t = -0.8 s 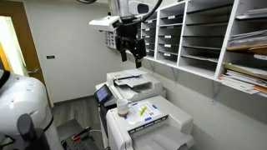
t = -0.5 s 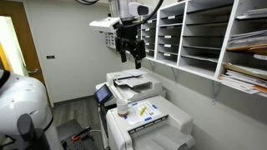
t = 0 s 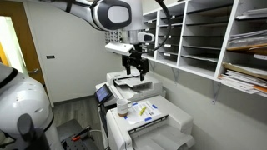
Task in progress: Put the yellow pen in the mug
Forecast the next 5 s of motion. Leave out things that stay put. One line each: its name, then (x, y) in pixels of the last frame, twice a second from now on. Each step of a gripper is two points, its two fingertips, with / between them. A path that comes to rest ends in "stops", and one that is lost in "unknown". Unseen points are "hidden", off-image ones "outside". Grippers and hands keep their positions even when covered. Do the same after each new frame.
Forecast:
gripper: (142, 80)/(130, 75) (143, 87)/(130, 82) (143, 88)/(130, 84) (145, 92)/(133, 90) (147, 102)/(136, 98) (149, 110)/(139, 106) (149, 110)/(138, 107) (149, 108)/(139, 105) (146, 109)/(138, 107) (146, 111)/(140, 109) (145, 110)/(142, 110)

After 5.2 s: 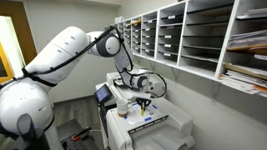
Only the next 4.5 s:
yellow highlighter pen: (143, 111) (144, 109) (142, 106) (139, 103) (131, 97) (124, 93) (122, 94) (121, 97) (120, 104) (122, 105)
gripper: (144, 110)/(142, 110) (145, 108)/(143, 108) (142, 105)/(140, 105) (136, 102)/(135, 103) (130, 95)/(129, 96) (123, 91)/(122, 92) (120, 92)/(119, 93) (119, 94)/(118, 95) (122, 96)/(119, 98) (124, 94)/(119, 96)

